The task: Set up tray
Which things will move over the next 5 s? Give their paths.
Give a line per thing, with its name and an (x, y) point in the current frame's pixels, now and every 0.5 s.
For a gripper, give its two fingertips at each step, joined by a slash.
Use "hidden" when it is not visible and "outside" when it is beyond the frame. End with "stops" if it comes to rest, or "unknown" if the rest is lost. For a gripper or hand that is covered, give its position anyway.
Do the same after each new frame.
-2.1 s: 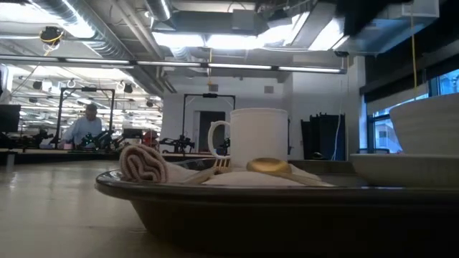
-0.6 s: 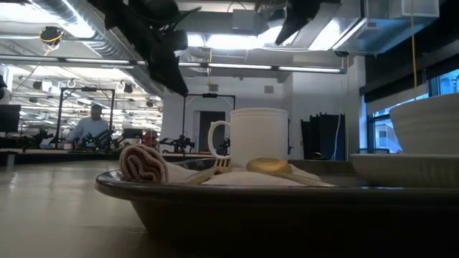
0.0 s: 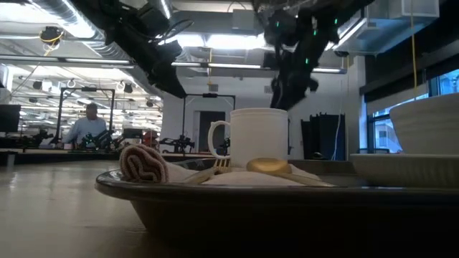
gold knife: hidden hidden hidden hidden hidden (251, 49) (251, 66) (251, 87) (252, 105) (251, 126) (244, 167)
robot's left gripper: (183, 97)/(185, 96) (179, 98)/(181, 98) (178, 98)/(180, 98) (180, 97)/(182, 97) (179, 97)/(181, 97) (179, 95)/(181, 95) (185, 76)/(187, 75) (188, 69)/(189, 68) stops
robot's right gripper: (273, 118)/(268, 116) (277, 165)/(268, 163) (278, 181)/(274, 179) (269, 169)/(269, 169) (261, 123)/(261, 123) (280, 48)/(280, 48) outside (282, 76)/(285, 76) (252, 95)/(254, 96) (251, 114)/(253, 114) (240, 139)/(256, 143)

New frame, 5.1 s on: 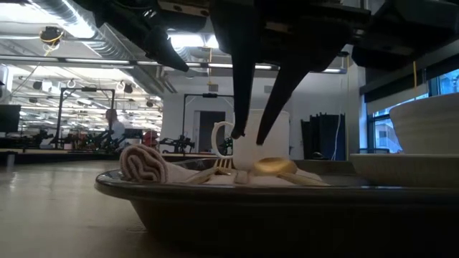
robot's right gripper: (240, 139)/(256, 143) (239, 136)/(256, 140) (298, 62)/(313, 64) (277, 74)/(289, 77) (244, 156)/(254, 159) (241, 178)/(251, 181) (263, 145)/(272, 148) (300, 146)/(310, 147) (268, 141)/(306, 148) (267, 148)/(305, 154) (265, 183)/(299, 185)

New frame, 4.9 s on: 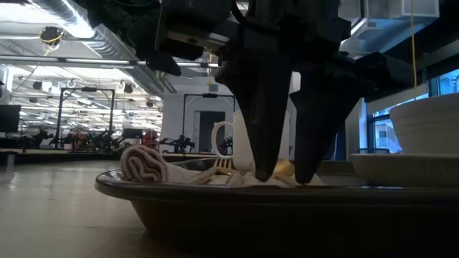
gold knife: (235, 178) (235, 178) (235, 178) (235, 178) (235, 178) (234, 178) (229, 178) (226, 178) (224, 178) (226, 178) (229, 178)
gold spoon: (280, 172) (280, 172) (280, 172) (280, 172) (274, 171) (272, 165) (284, 156) (278, 157) (261, 165) (259, 170) (263, 171)
robot's right gripper: (265, 182)/(299, 184) (273, 184)/(306, 186) (271, 180)/(304, 182) (279, 169)/(310, 170) (285, 194)/(309, 194) (296, 194)/(302, 194) (282, 161)/(286, 162) (272, 160)/(276, 161) (249, 183)/(253, 184) (263, 187)/(267, 187) (251, 182)/(281, 187)

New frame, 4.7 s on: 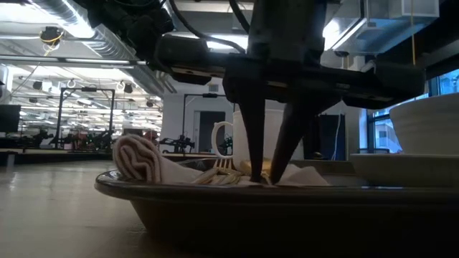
gold knife: (228, 178) (230, 178) (230, 178) (230, 178) (230, 178) (230, 178) (230, 178) (230, 178) (232, 178) (257, 179) (291, 180)
gold spoon: (262, 171) (263, 171) (263, 171) (263, 171) (263, 171) (263, 171) (263, 171) (264, 171) (265, 171) (280, 171) (300, 173)
gold fork: (212, 172) (214, 172) (214, 172) (214, 172) (214, 172) (214, 172) (214, 172) (214, 172) (216, 172) (231, 172) (258, 175)
partly rolled cloth napkin: (209, 168) (210, 169) (210, 169) (210, 169) (210, 169) (210, 169) (210, 169) (210, 170) (212, 171) (245, 173) (276, 175)
dark tray: (290, 206) (290, 206) (290, 206) (290, 206) (290, 206) (290, 206) (290, 206) (290, 206) (290, 206) (311, 206) (312, 206)
robot's left gripper: (180, 74)/(179, 70) (181, 74)/(180, 70) (180, 73)/(180, 69) (179, 35)/(179, 30) (171, 42)/(171, 37) (171, 42)/(171, 36) (171, 42)/(171, 36) (170, 45)/(171, 39) stops
robot's right gripper: (261, 187)/(273, 189) (255, 163)/(286, 167) outside outside (281, 92)/(281, 92) (302, 136)/(297, 141) (290, 164)/(282, 167) (282, 174)/(276, 172) (291, 193)/(282, 186) (309, 196)/(294, 187) (319, 191)/(301, 182)

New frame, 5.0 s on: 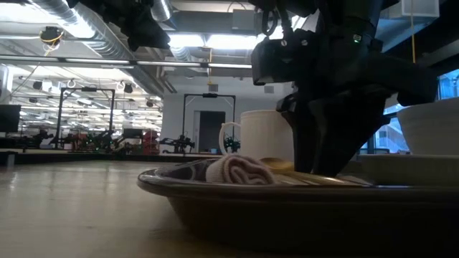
robot's left gripper: (169, 47)/(170, 42) (169, 44)/(170, 38) (168, 35)/(169, 28) (173, 31)/(172, 23) (154, 47)/(153, 39) (138, 65)/(139, 58) (133, 81)/(135, 76) (128, 82)/(130, 76) (124, 84)/(126, 79) stops
robot's right gripper: (319, 191)/(301, 182) (317, 143)/(303, 142) (317, 12)/(308, 28) (325, 22)/(318, 40) (337, 36)/(334, 51) (344, 59)/(345, 72) (347, 75)/(348, 87) stops

